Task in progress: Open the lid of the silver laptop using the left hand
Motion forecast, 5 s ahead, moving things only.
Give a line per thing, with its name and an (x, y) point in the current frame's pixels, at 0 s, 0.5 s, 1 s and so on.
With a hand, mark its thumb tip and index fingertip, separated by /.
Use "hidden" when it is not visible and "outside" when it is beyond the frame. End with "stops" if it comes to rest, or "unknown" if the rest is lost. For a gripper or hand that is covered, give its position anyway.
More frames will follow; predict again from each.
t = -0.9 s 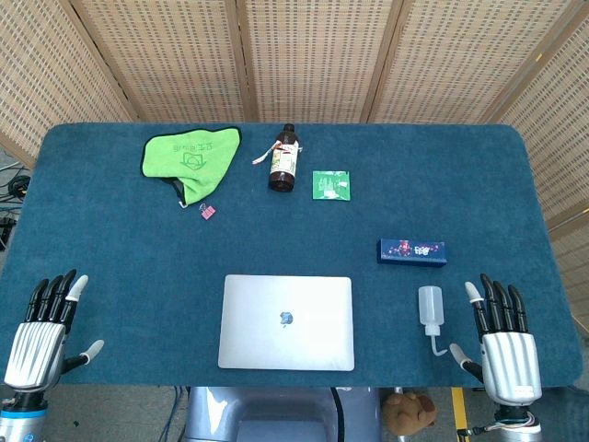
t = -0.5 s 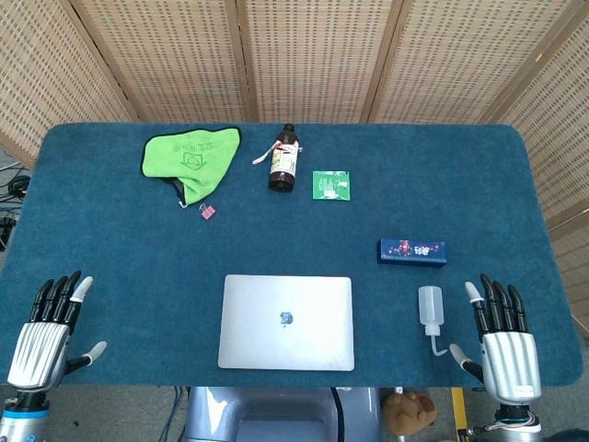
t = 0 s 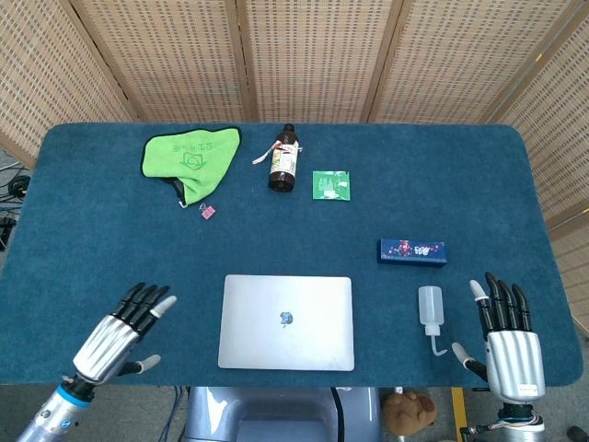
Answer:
silver laptop: (286, 322) (286, 322) (286, 322) (286, 322) (286, 322) (288, 316) (290, 305) (292, 290) (290, 283) (289, 280) (287, 278)
left robot hand: (158, 357)/(175, 298) (226, 389)/(270, 344) (261, 378)/(310, 348) (280, 372)/(332, 349) (287, 371)/(338, 346) (291, 364)/(336, 340) (294, 352)/(334, 329) (295, 332)/(333, 305) (294, 319)/(330, 288) (292, 314)/(327, 284) (291, 312)/(324, 281)
right robot hand: (455, 344)/(472, 282) (456, 344)/(475, 281) (458, 343)/(479, 279) (460, 343)/(482, 278) (460, 343)/(483, 278) (460, 343)/(484, 277) (459, 343)/(481, 278) (454, 350)/(467, 284) (435, 355)/(421, 325) (385, 354)/(367, 337) (361, 351)/(343, 331)

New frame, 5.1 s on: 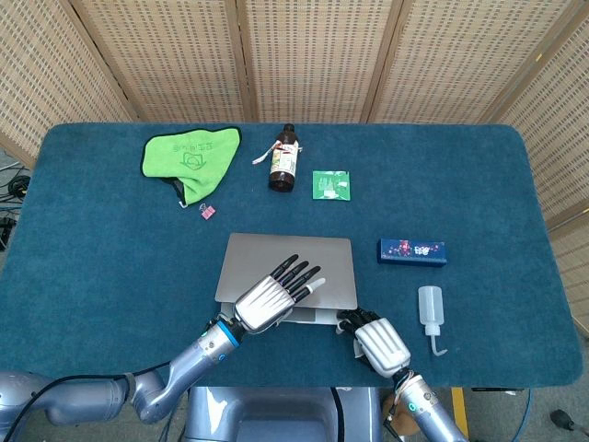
silver laptop: (287, 278) (287, 278) (287, 277) (287, 277) (287, 277) (287, 269) (288, 262) stops
left robot hand: (291, 311)/(324, 280) (291, 310)/(324, 279) (291, 308)/(324, 277) (281, 286)/(312, 252) (261, 251)/(286, 211) (253, 222)/(274, 180) (245, 208)/(263, 165) (237, 203)/(253, 159) (229, 200)/(245, 157) (229, 207)/(246, 163) (190, 210)/(200, 161)
right robot hand: (356, 350)/(338, 330) (352, 345)/(336, 320) (351, 340)/(334, 314) (353, 342)/(335, 316) (353, 343)/(337, 318) (350, 343)/(331, 319) (352, 343)/(333, 319) (354, 343)/(336, 319) (354, 343)/(336, 319) (354, 342)/(337, 314) (386, 325)/(366, 282)

